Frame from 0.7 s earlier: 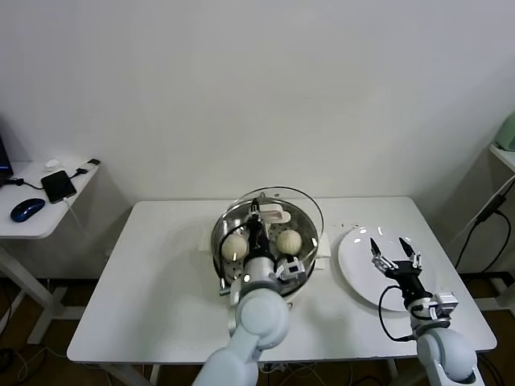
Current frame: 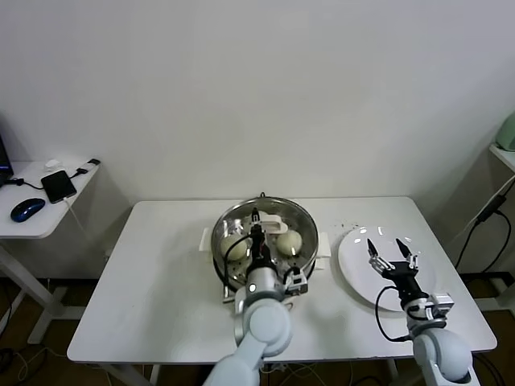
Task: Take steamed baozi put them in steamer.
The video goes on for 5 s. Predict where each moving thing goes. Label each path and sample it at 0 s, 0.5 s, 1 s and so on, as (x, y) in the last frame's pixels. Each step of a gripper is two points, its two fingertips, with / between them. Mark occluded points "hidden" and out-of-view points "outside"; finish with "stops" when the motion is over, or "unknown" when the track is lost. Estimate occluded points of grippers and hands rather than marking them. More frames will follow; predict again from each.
robot's left gripper: (252, 208)/(253, 210) (251, 211)/(252, 213) (250, 212)/(250, 214) (247, 212)/(248, 215) (250, 213)/(251, 216) (256, 211)/(259, 224) (248, 206)/(257, 230) (214, 212)/(228, 235) (165, 229)/(195, 245) (157, 271)/(193, 277) (160, 295)/(196, 299)
robot's right gripper: (401, 240)/(372, 240) (398, 240)/(369, 239) (397, 240)/(368, 240) (396, 240)/(367, 240) (396, 241)/(367, 241) (395, 240)/(366, 240) (394, 241)/(365, 241) (385, 245)/(357, 245) (377, 260)/(349, 260) (376, 277)/(347, 277) (377, 287)/(347, 289)

